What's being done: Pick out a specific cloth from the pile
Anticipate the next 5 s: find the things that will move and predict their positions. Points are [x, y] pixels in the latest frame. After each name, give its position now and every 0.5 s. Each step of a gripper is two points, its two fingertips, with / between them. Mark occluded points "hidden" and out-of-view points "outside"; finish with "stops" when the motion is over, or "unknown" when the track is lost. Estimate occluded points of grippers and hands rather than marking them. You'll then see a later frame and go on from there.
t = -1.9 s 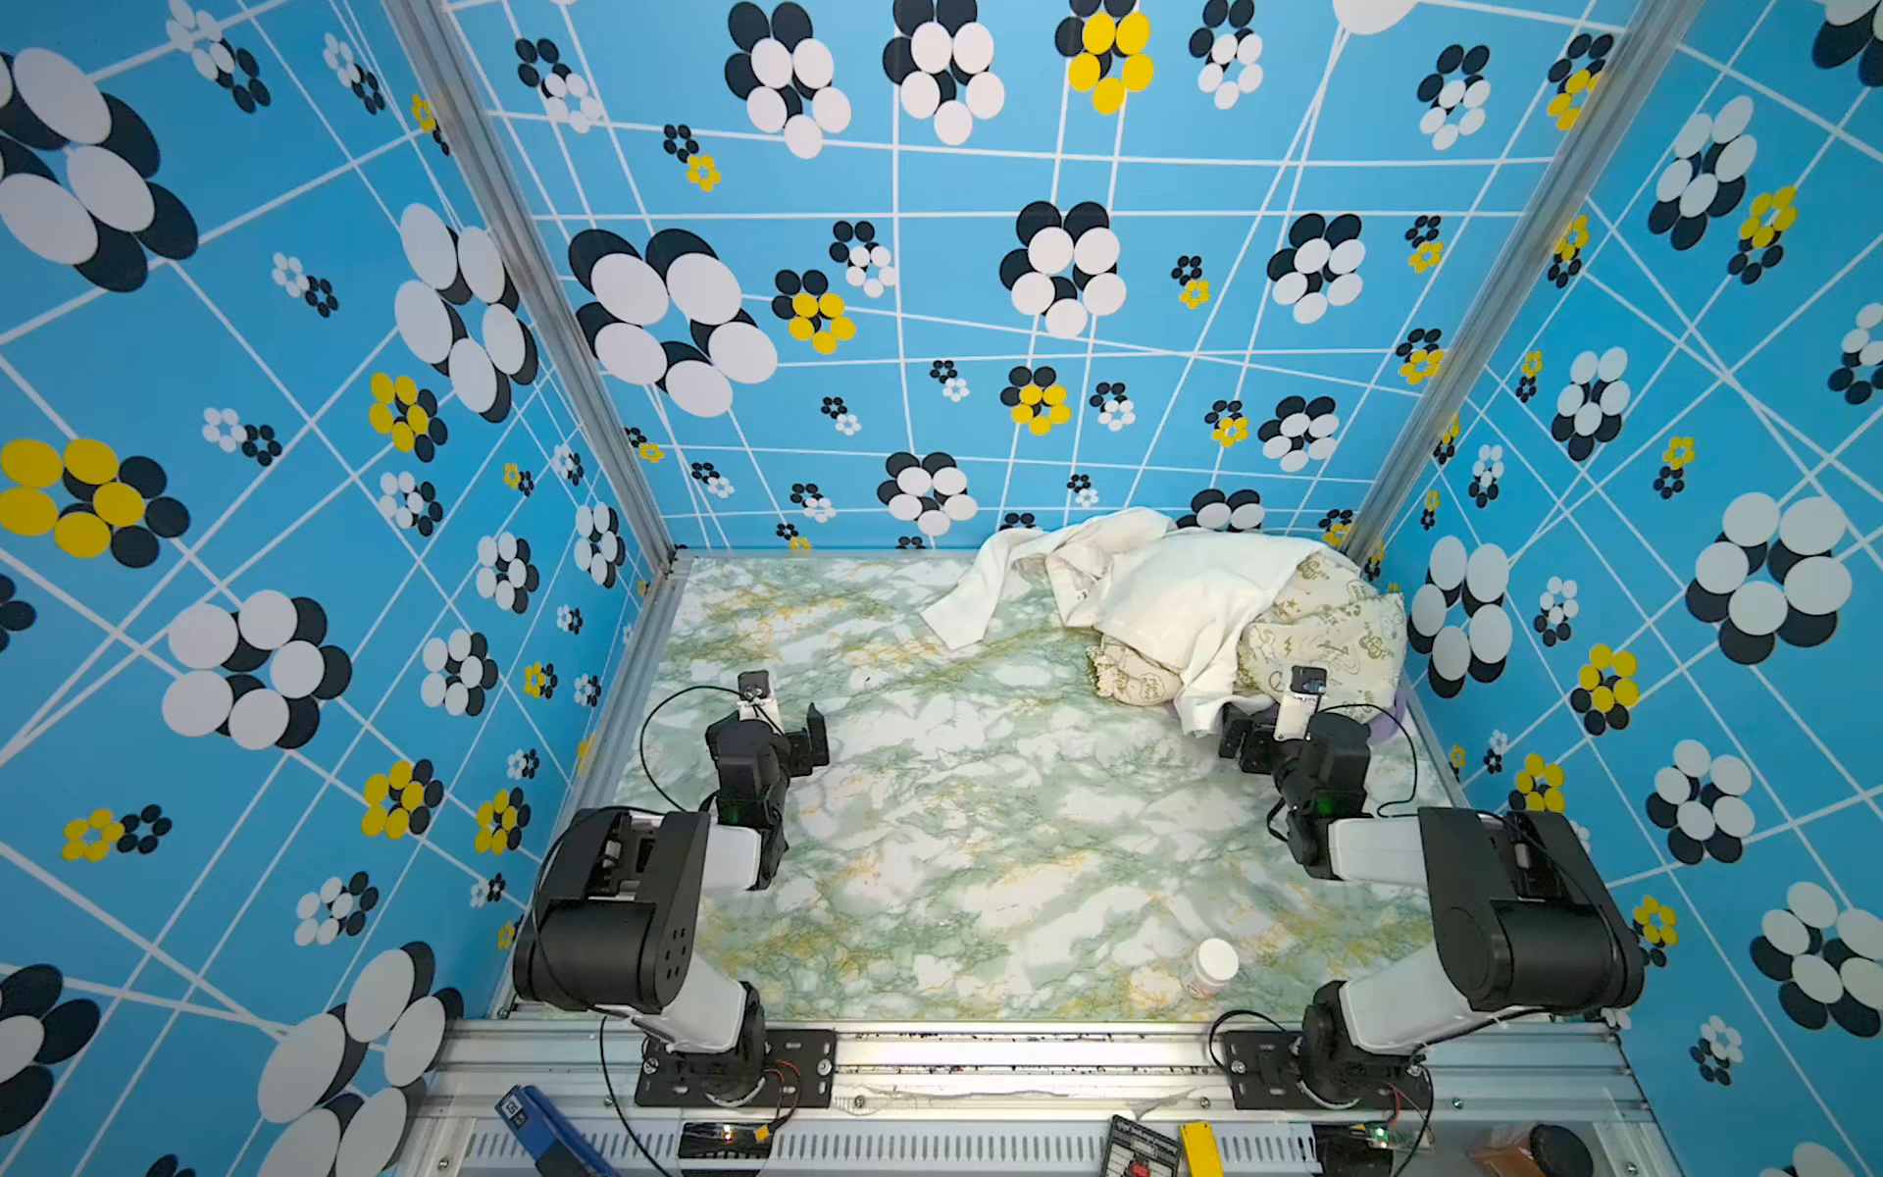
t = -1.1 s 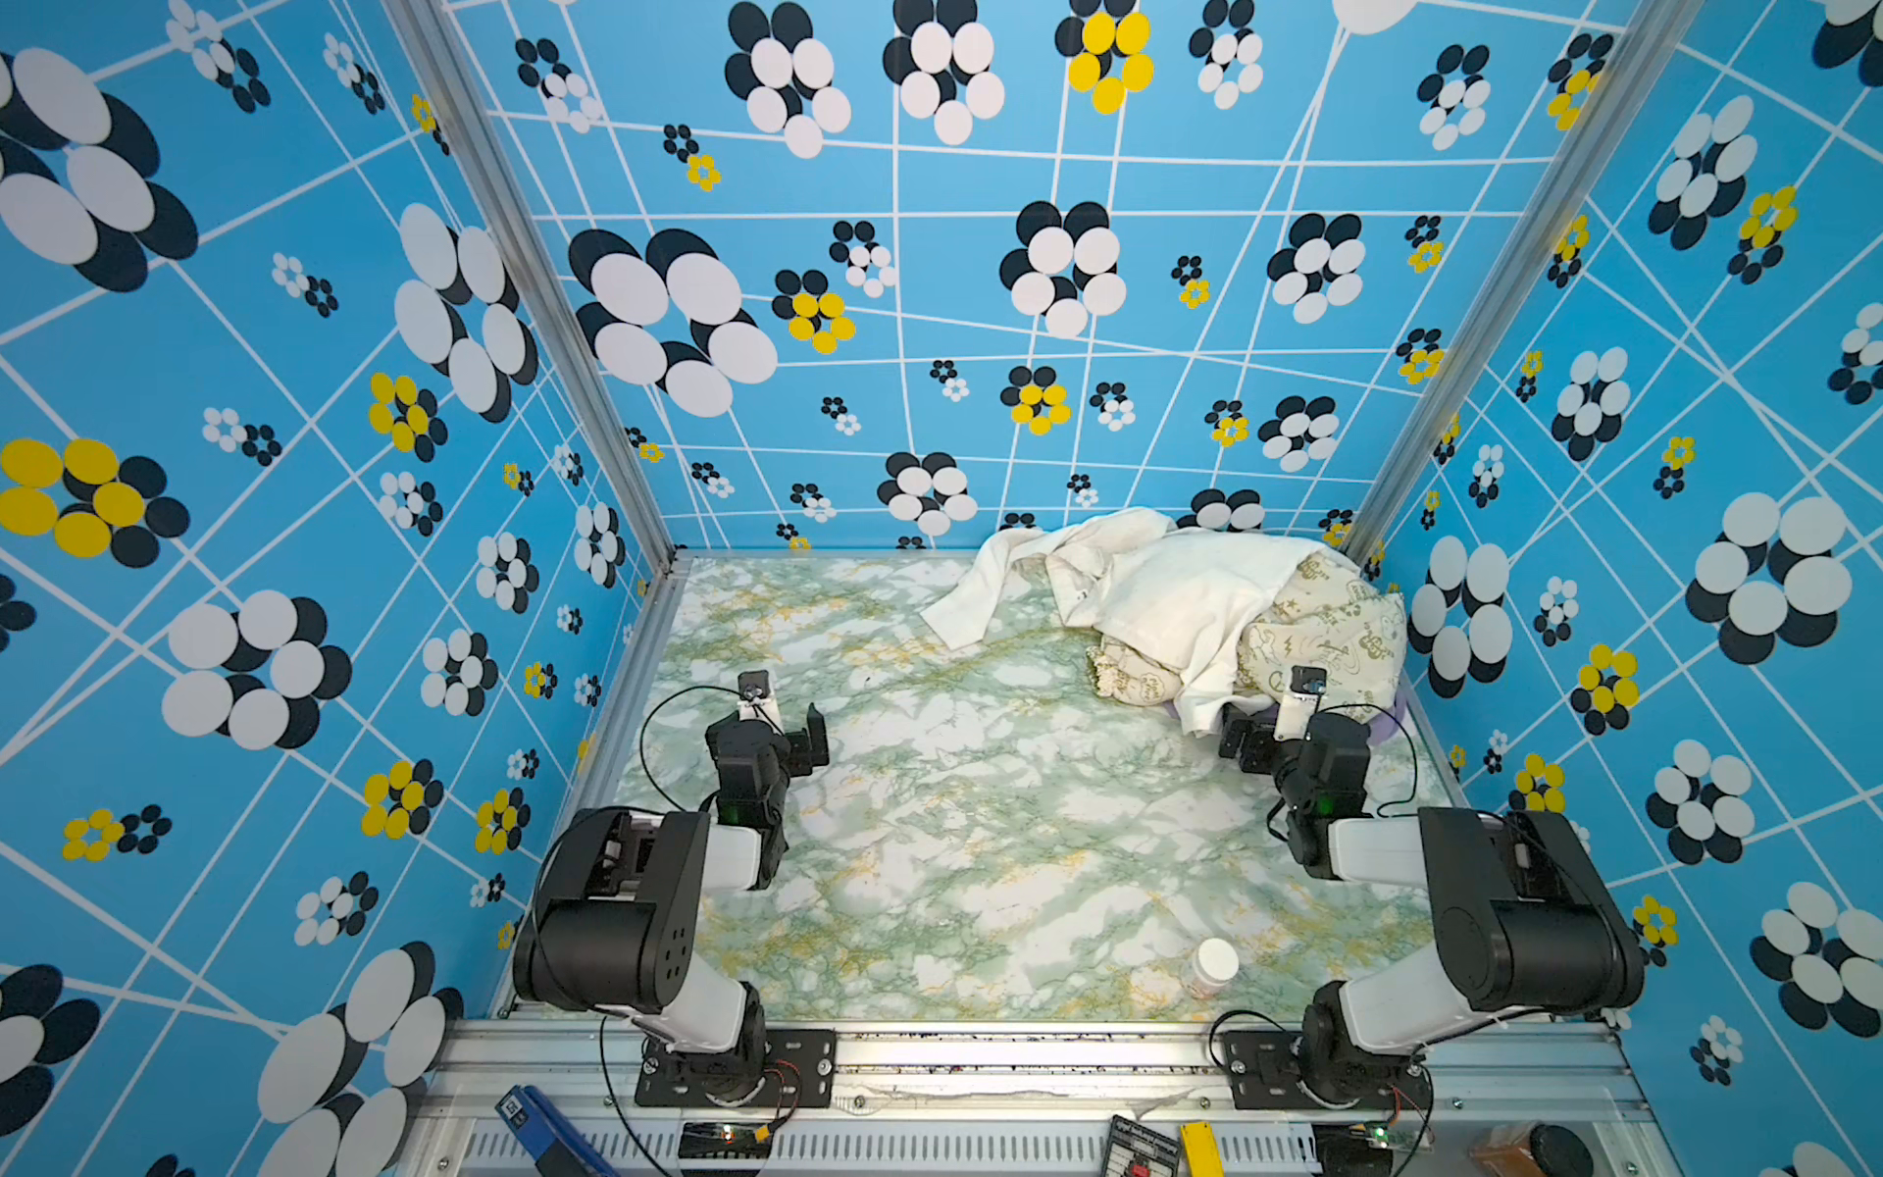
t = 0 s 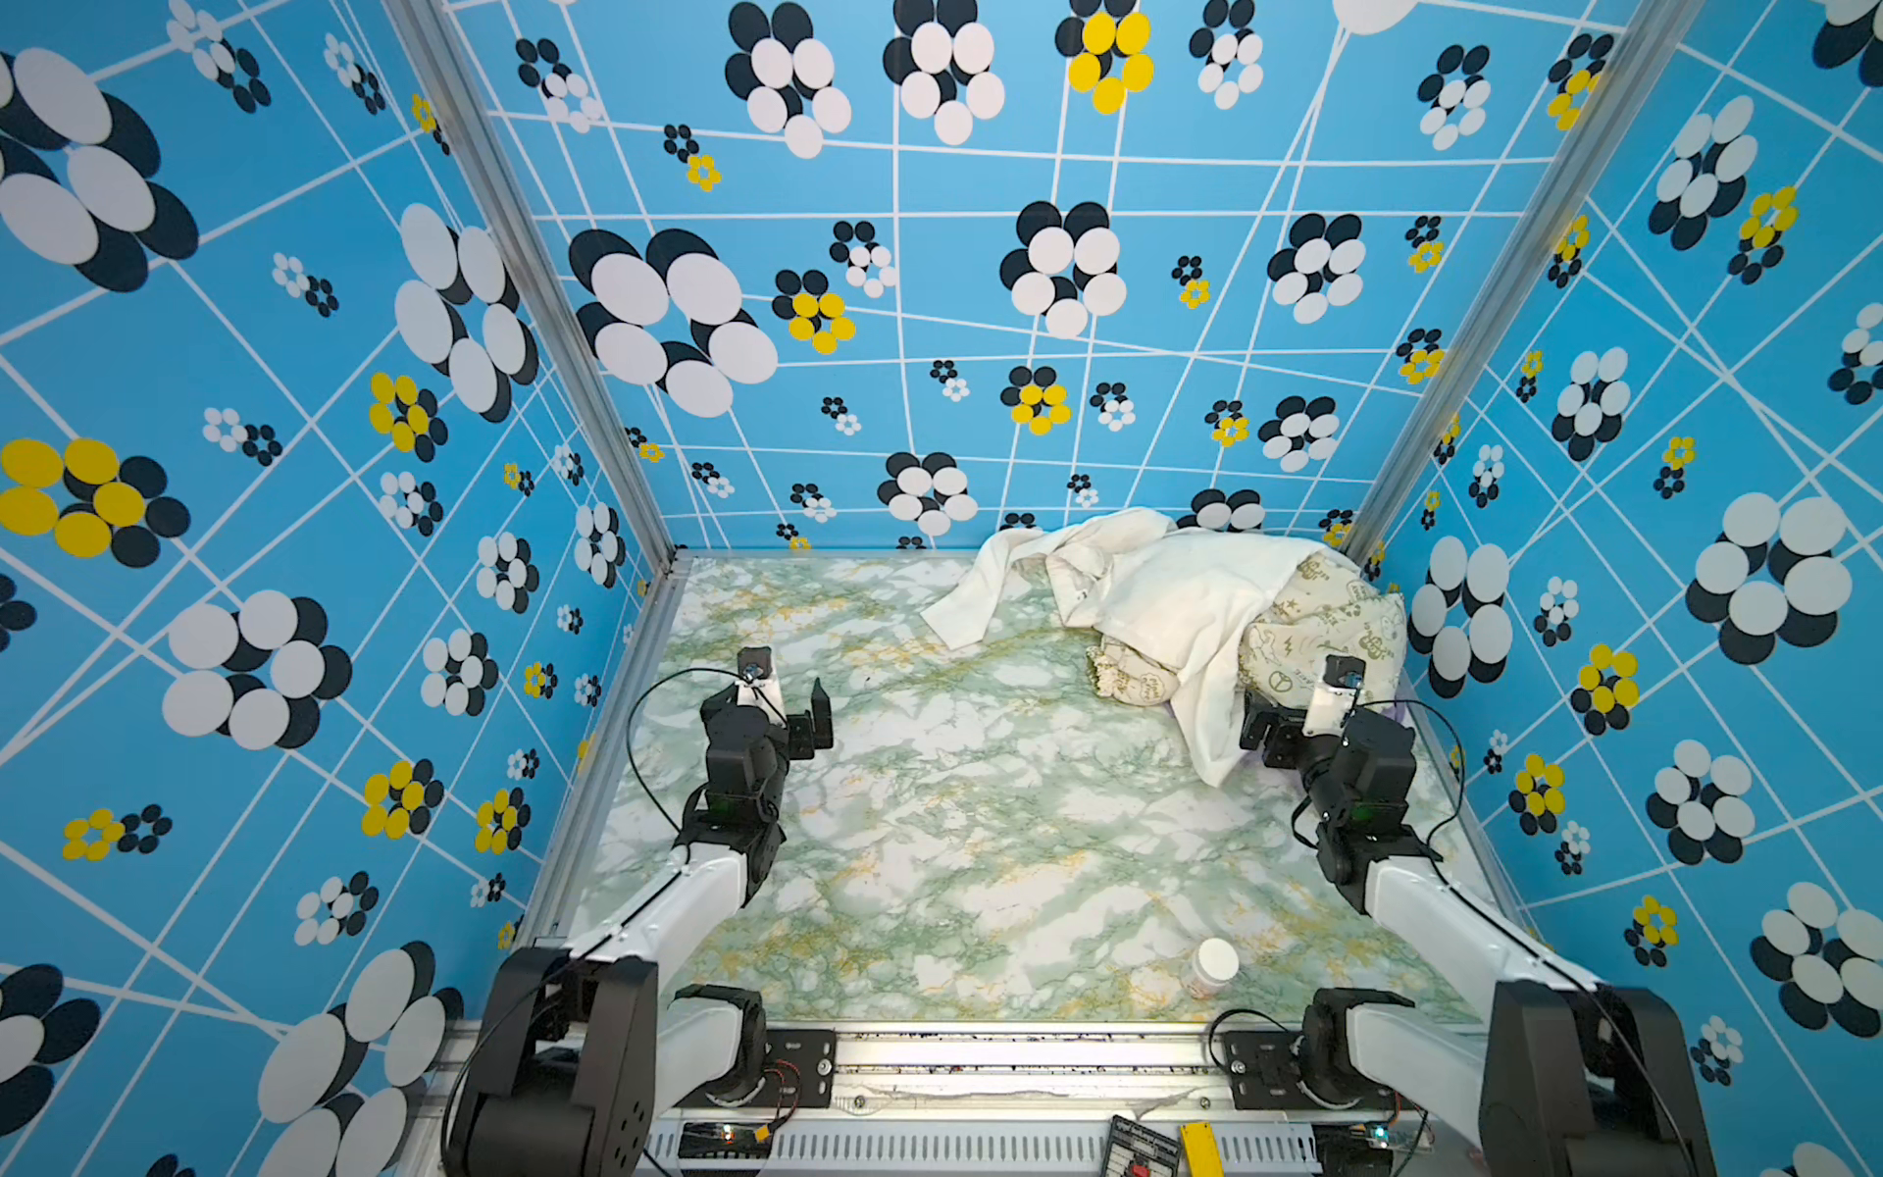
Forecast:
purple cloth: [1312, 730] [1312, 730] [1312, 730] [1312, 730] [1312, 730] [1312, 730] [1312, 730] [1314, 721] [1319, 704] [1324, 685] [1331, 664]
beige patterned cloth: [1289, 639] [1289, 639] [1289, 639] [1289, 639] [1289, 639] [1289, 639] [1289, 639] [1289, 635] [1282, 628] [1271, 619] [1257, 613]
robot's left gripper: [741, 682]/[816, 681] [699, 674]/[777, 653] [795, 674]/[866, 672] [857, 672]/[923, 682] [873, 655]/[937, 665] [890, 618]/[952, 623] [898, 594]/[959, 599] [904, 597]/[967, 601] [921, 608]/[988, 614] [934, 614]/[1002, 622] [935, 615]/[1003, 624]
robot's right gripper: [1247, 691]/[1323, 697] [1291, 707]/[1374, 729] [1312, 687]/[1378, 734] [1322, 716]/[1341, 763] [1320, 761]/[1330, 803] [1308, 777]/[1314, 809] [1317, 777]/[1318, 780] [1329, 706]/[1329, 708] [1339, 668]/[1340, 670] [1369, 603]/[1369, 605] [1396, 533]/[1396, 534]

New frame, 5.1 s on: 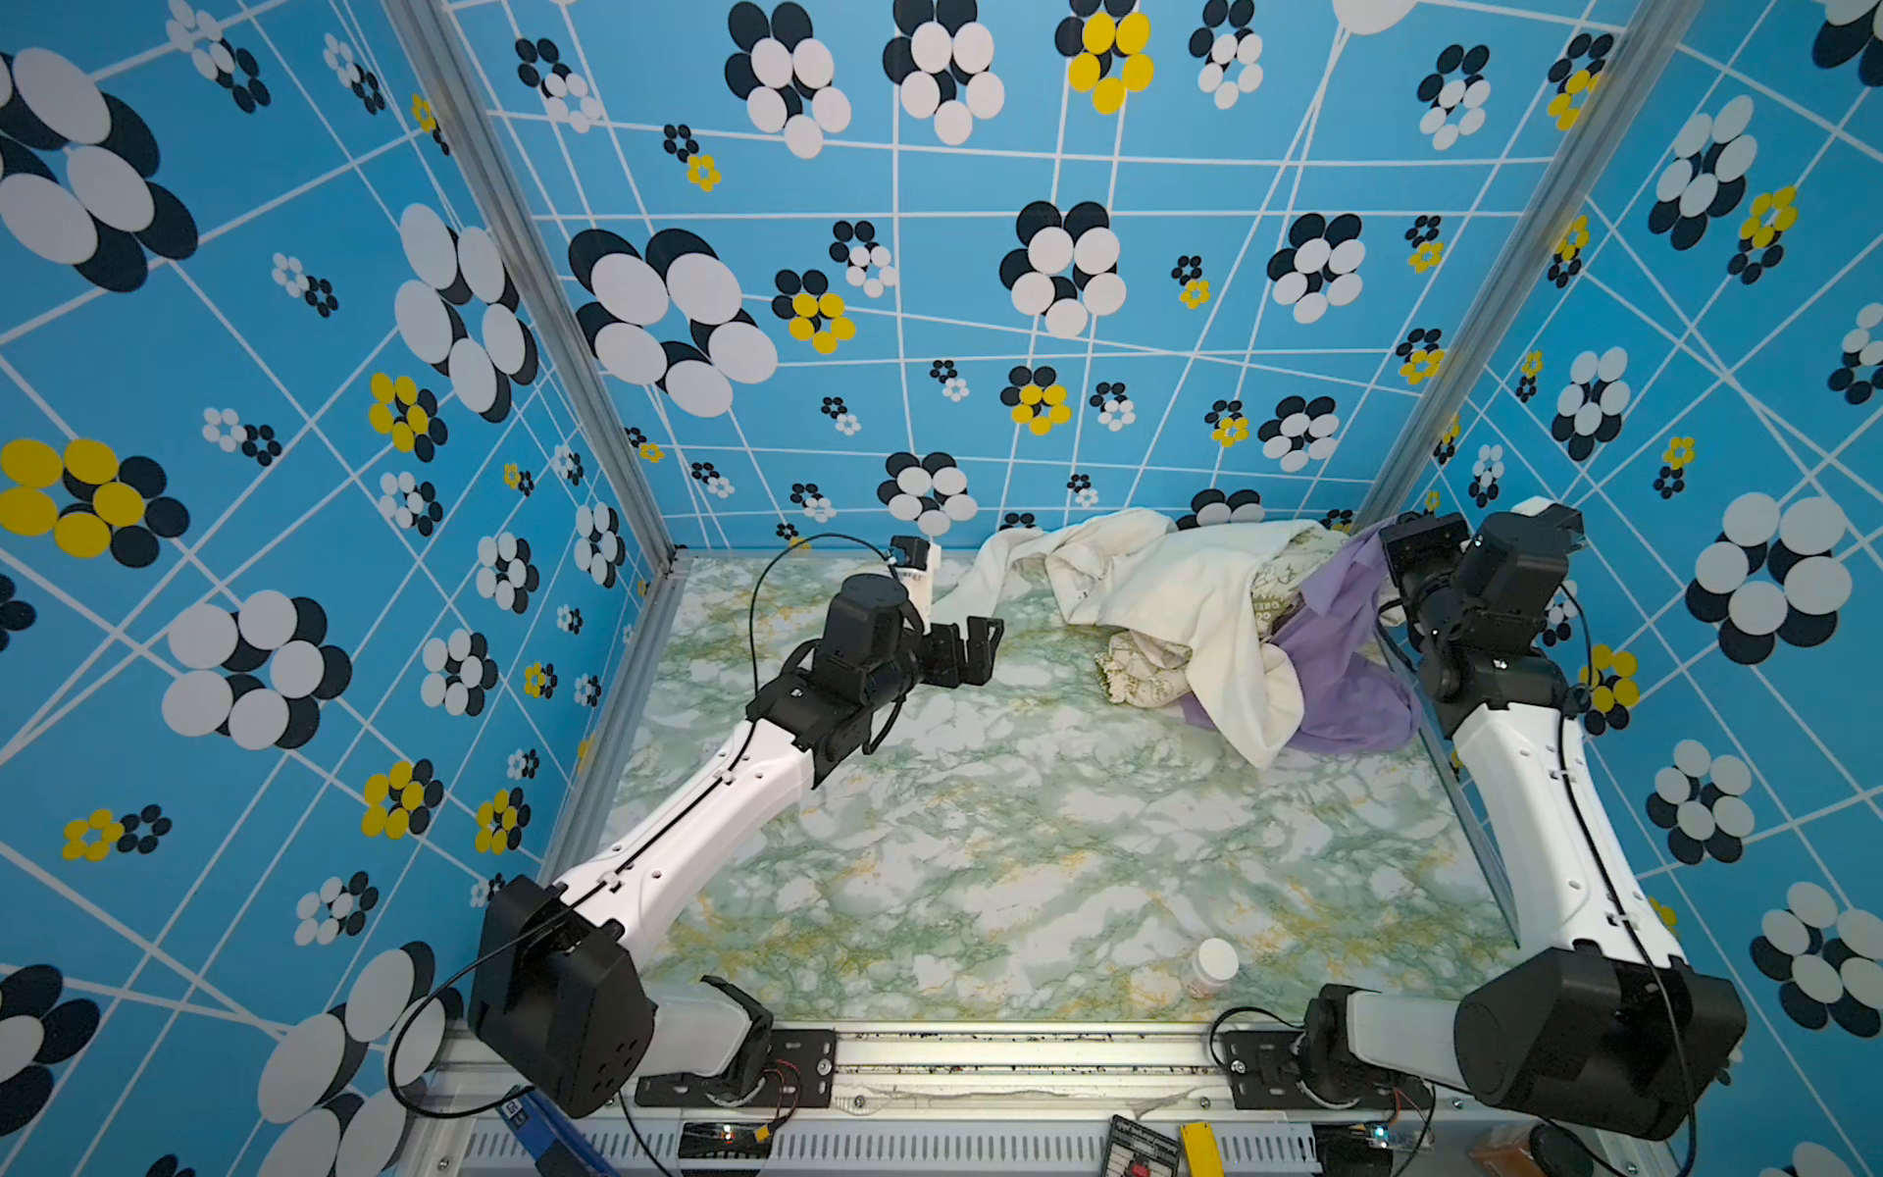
purple cloth: [1333, 659] [1354, 656] [1221, 724] [1227, 724] [1227, 724] [1227, 724] [1232, 717] [1253, 685] [1258, 641] [1120, 588] [986, 659]
beige patterned cloth: [1253, 612] [1259, 627] [1271, 633] [1271, 633] [1271, 633] [1271, 633] [1271, 633] [1271, 633] [1273, 633] [1284, 639] [1289, 639]
robot's left gripper: [933, 614]/[1002, 623] [926, 614]/[996, 626] [915, 612]/[985, 624] [901, 608]/[970, 619] [888, 617]/[955, 626] stops
robot's right gripper: [1406, 514]/[1406, 516] [1342, 422]/[1343, 423] [1109, 582]/[1161, 583] [1287, 595]/[1346, 635] [1302, 664]/[1331, 703] [1285, 703]/[1297, 724] [1311, 681]/[1312, 683] [1366, 586]/[1366, 587] [1348, 467]/[1349, 468] [1115, 443]/[1129, 441] [1027, 553]/[1081, 523]

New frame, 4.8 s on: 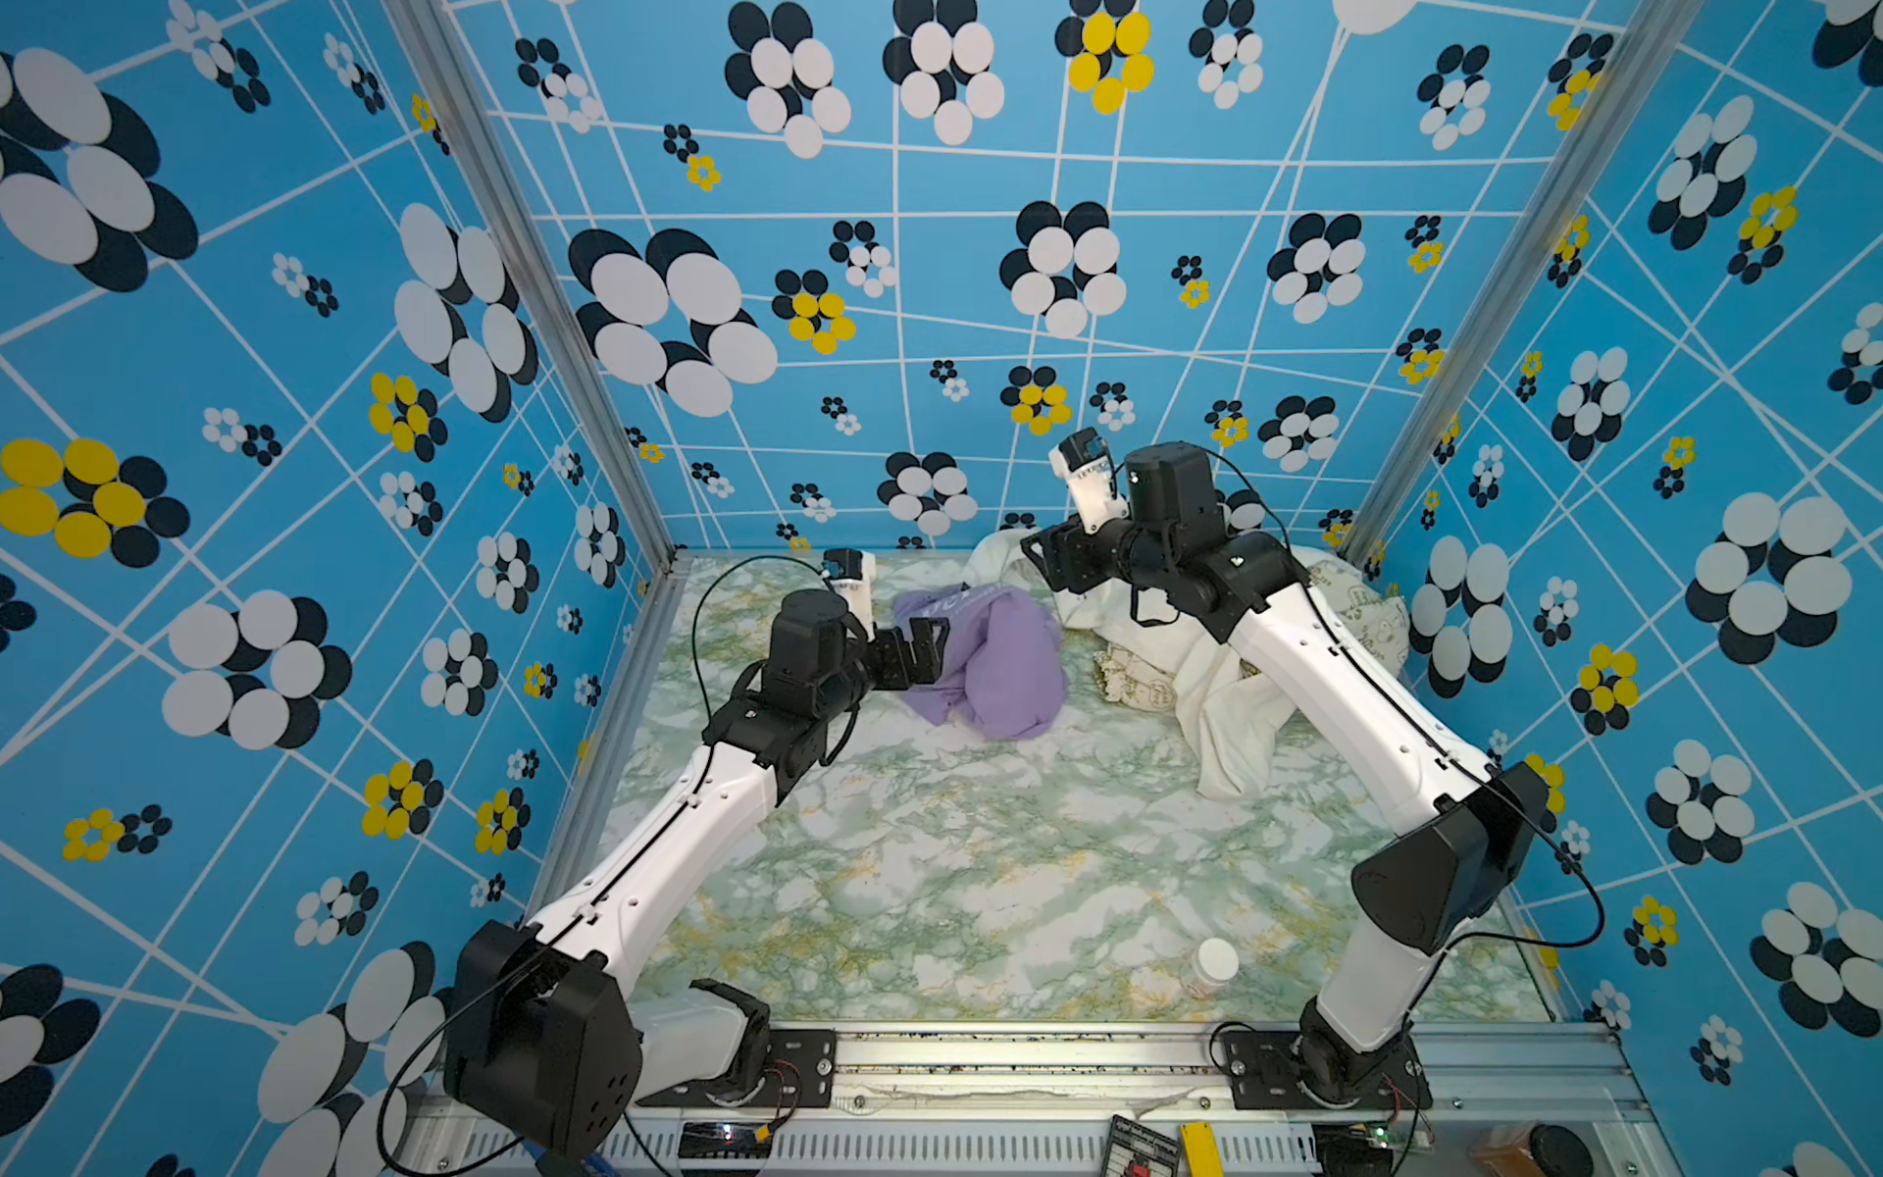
purple cloth: [986, 659] [986, 659] [986, 659] [986, 659] [986, 659] [936, 633] [825, 544] [734, 514] [744, 515] [769, 533] [773, 587]
robot's left gripper: [880, 624]/[947, 622] [926, 615]/[991, 616] [955, 683]/[1004, 665] [969, 719]/[1002, 693] [987, 713]/[987, 713] [923, 573]/[924, 573] [762, 367]/[763, 366] [693, 324]/[693, 323] [716, 335]/[716, 334] [728, 357]/[728, 356] [754, 479]/[754, 479]
robot's right gripper: [1023, 544]/[1070, 522] [1043, 547]/[1101, 520] [1091, 546]/[1155, 533] [1091, 554]/[1163, 548] [1090, 552]/[1162, 549] [1094, 550]/[1166, 547] [1096, 535]/[1168, 532] stops

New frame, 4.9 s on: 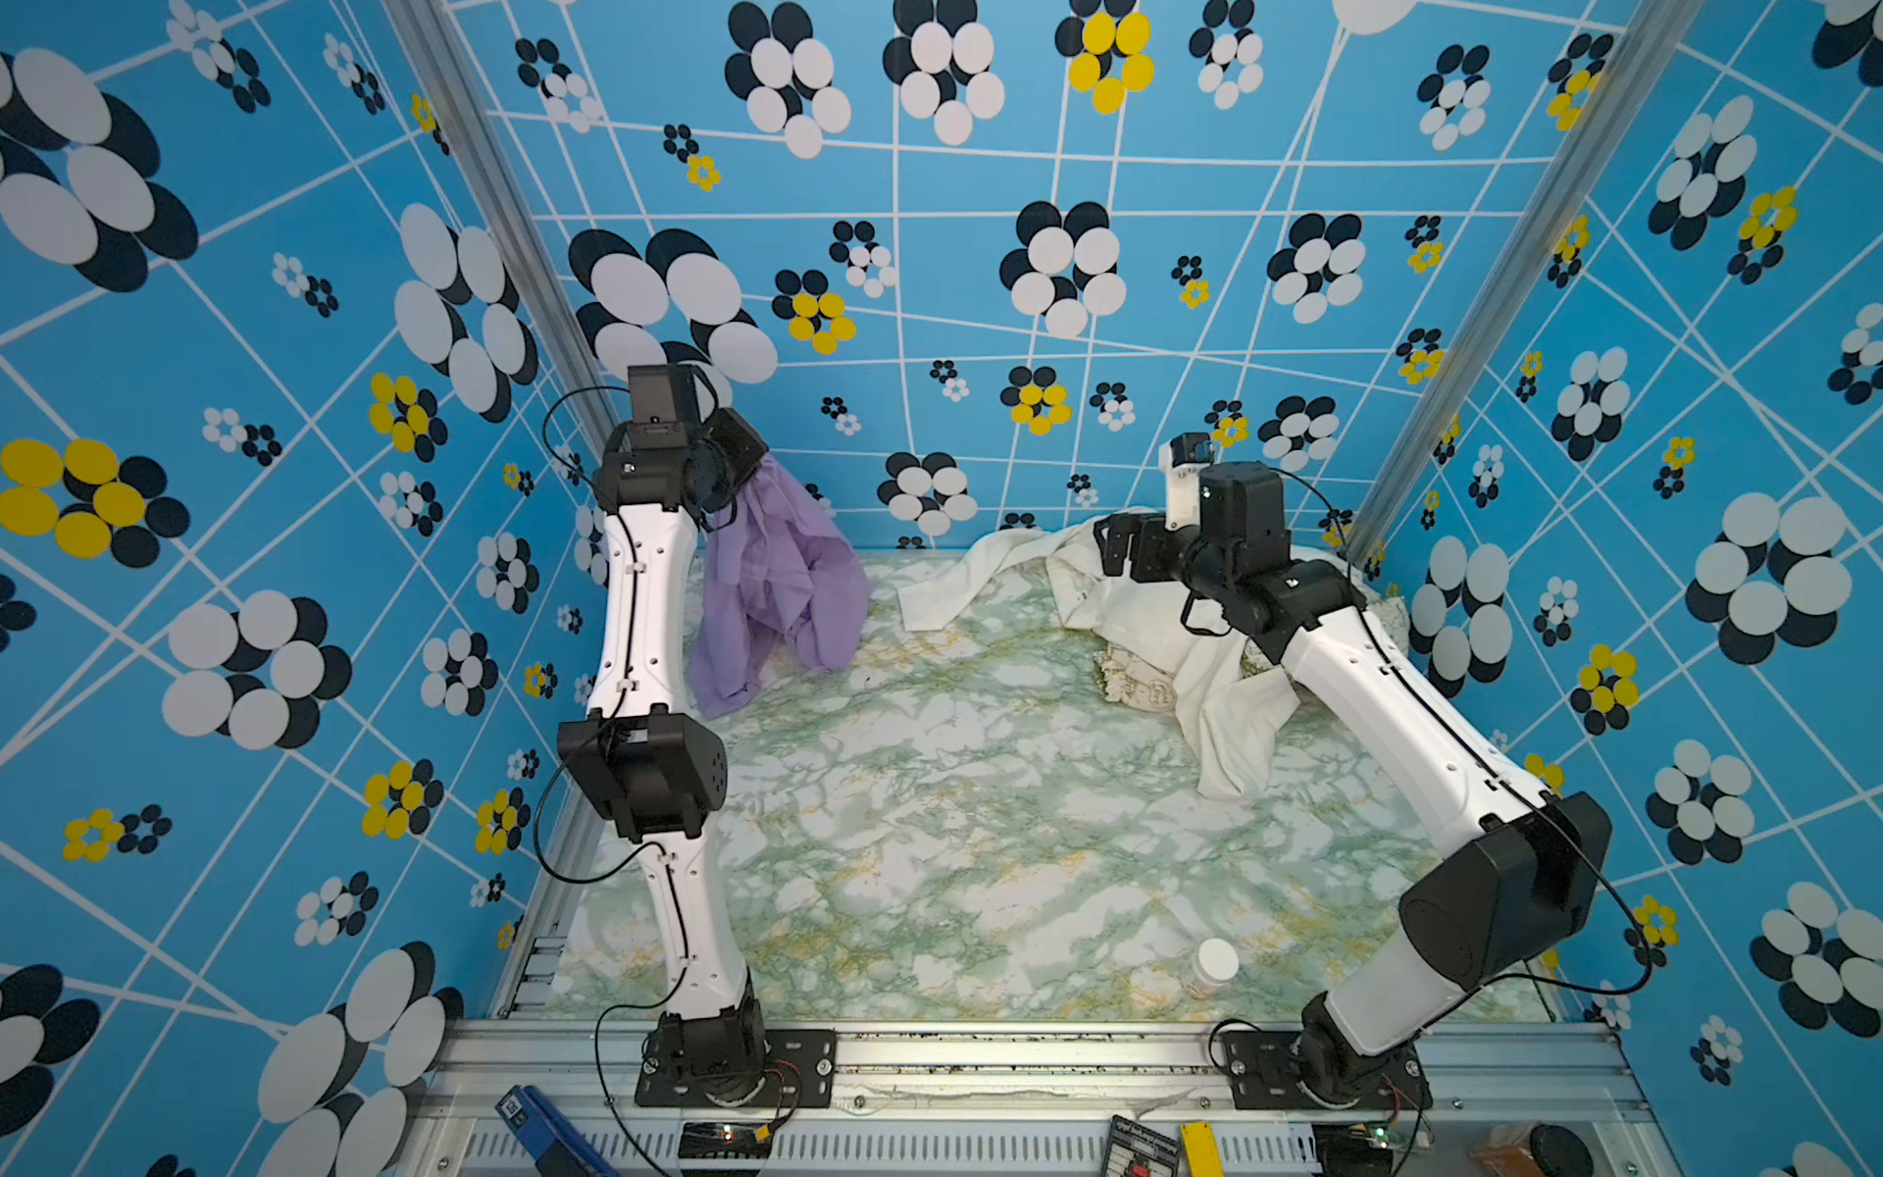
purple cloth: [771, 580] [780, 615] [785, 638] stops
robot's left gripper: [750, 446]/[751, 445] [756, 605]/[757, 605] [796, 723]/[800, 716] [753, 612]/[790, 555] [763, 616]/[793, 559] [796, 680]/[822, 624] [758, 614]/[804, 565] [706, 663]/[773, 633] [699, 695]/[770, 674] [705, 686]/[777, 670] [712, 718]/[782, 702]
robot's right gripper: [1097, 527]/[1168, 525] [1095, 532]/[1165, 531] [1083, 548]/[1151, 549] [1084, 549]/[1151, 549] [1088, 548]/[1157, 544] [1096, 556]/[1167, 550] [1112, 572]/[1182, 569] [1205, 632]/[1274, 648] [1222, 685]/[1293, 697] [1225, 676]/[1299, 685] [1229, 701]/[1302, 710]

